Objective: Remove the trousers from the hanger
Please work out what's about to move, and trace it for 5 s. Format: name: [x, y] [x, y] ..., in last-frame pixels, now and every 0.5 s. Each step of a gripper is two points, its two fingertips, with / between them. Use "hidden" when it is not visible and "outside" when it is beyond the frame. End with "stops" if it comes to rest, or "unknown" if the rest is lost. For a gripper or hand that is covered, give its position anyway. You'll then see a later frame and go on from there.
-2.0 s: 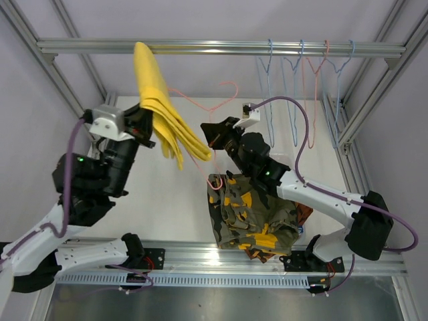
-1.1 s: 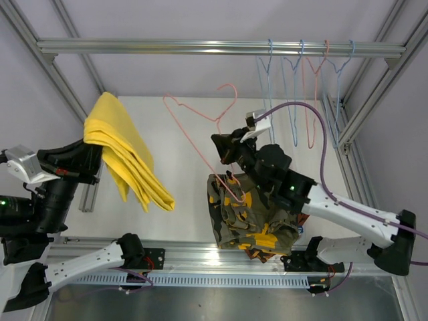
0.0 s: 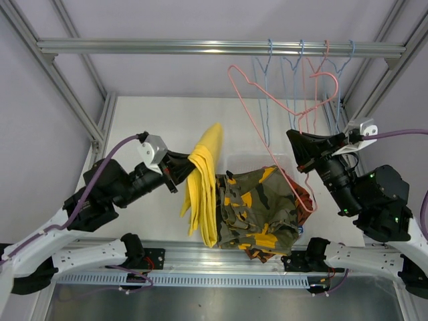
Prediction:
yellow trousers: [204, 183] [207, 180] [214, 181] [233, 192] [253, 208] [260, 214] [260, 214] [259, 213] [259, 215] [244, 219] [243, 219]
pink wire hanger: [284, 130] [283, 131] [283, 133] [291, 134] [308, 137] [321, 141] [318, 144] [308, 149] [302, 145] [265, 133] [252, 112]
clear plastic basket: [259, 199] [259, 199] [259, 199] [259, 199] [259, 199] [259, 199] [259, 199] [260, 200] [259, 201] [247, 203] [246, 203]
green and yellow camouflage trousers: [253, 211] [253, 211] [253, 211] [253, 211] [253, 211] [253, 211] [253, 211] [253, 212] [254, 214] [242, 217] [241, 217]
orange camouflage trousers: [272, 214] [272, 214] [272, 214] [272, 214] [272, 214] [272, 214] [272, 214] [272, 214] [273, 216] [262, 220] [261, 220]
left gripper: [195, 156]/[197, 163] [198, 152]/[200, 160] [207, 153]/[208, 161] [236, 159]/[239, 170] [271, 158]/[283, 193] [279, 156]/[300, 200] [251, 157]/[280, 196] [248, 177]/[275, 201] [243, 178]/[275, 204] [203, 178]/[236, 210] [171, 162]/[202, 182]
right gripper: [286, 132]/[290, 130] [285, 133]/[289, 131] [285, 135]/[289, 133] [293, 137]/[297, 135] [310, 142]/[314, 139] [323, 147]/[327, 144] [319, 149]/[323, 147] [309, 152]/[313, 150] [302, 148]/[306, 146] [269, 133]/[272, 130] [254, 110]/[257, 108]

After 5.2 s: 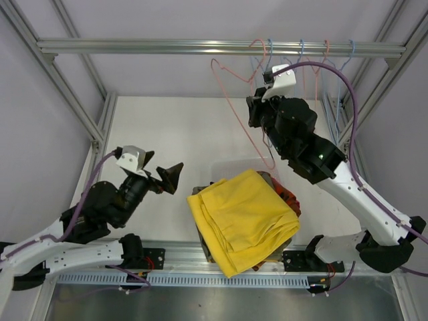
pink wire hanger: [247, 100] [247, 87] [247, 78] [246, 87] [242, 92] stops
left gripper: [153, 152]/[183, 163] [156, 155]/[188, 168] [158, 158]/[192, 172] [156, 158]/[190, 171] [156, 158]/[189, 171] [156, 158]/[188, 170] [156, 157]/[187, 170] [157, 157]/[188, 171] stops
right gripper: [247, 99]/[251, 97] [243, 80]/[247, 78] [239, 65]/[243, 63] [238, 72]/[242, 71] [238, 82]/[247, 82] [255, 110]/[270, 108] [279, 138]/[294, 133] [291, 141]/[306, 140] [303, 144]/[317, 146] [311, 146]/[324, 149] [306, 142]/[318, 145]

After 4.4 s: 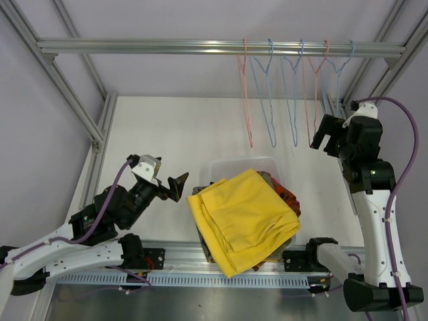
pink wire hanger: [245, 93] [245, 93] [244, 93] [244, 93] [243, 93] [242, 93] [242, 93] [241, 93] [239, 93] [236, 93] [235, 93]
blue wire hanger: [265, 94] [265, 94] [265, 94] [265, 94] [265, 94] [265, 94] [265, 94] [265, 94] [258, 93] [241, 93] [237, 93]
blue wire hanger: [292, 93] [290, 93] [289, 93] [287, 93] [285, 93] [283, 93] [282, 93] [280, 93] [269, 93] [245, 93] [240, 93]
pink wire hanger: [314, 94] [309, 94] [305, 93] [301, 93] [297, 93] [293, 93] [289, 93] [285, 93] [272, 93] [247, 93] [242, 93]
blue wire hanger: [335, 94] [328, 94] [322, 93] [315, 93] [309, 93] [302, 93] [295, 93] [289, 93] [275, 93] [250, 93] [245, 93]
right gripper: [312, 146]/[326, 150] [307, 143]/[320, 147] [303, 140]/[314, 143] [298, 136]/[308, 139] [293, 133]/[302, 135] [288, 129]/[296, 131] [283, 126]/[290, 127] [278, 122]/[284, 123] [266, 120]/[271, 120] [243, 120]/[248, 120] [238, 121]/[247, 121]

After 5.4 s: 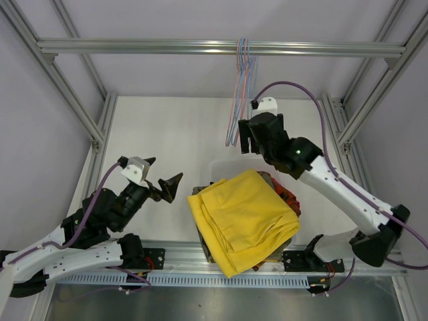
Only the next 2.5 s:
left gripper: [155, 158]/[183, 173] [134, 155]/[163, 166] [128, 153]/[159, 162] [127, 153]/[157, 161] stops
right gripper: [240, 121]/[252, 121] [269, 148]/[285, 148] [291, 165]/[308, 164] [301, 169]/[317, 169] stops

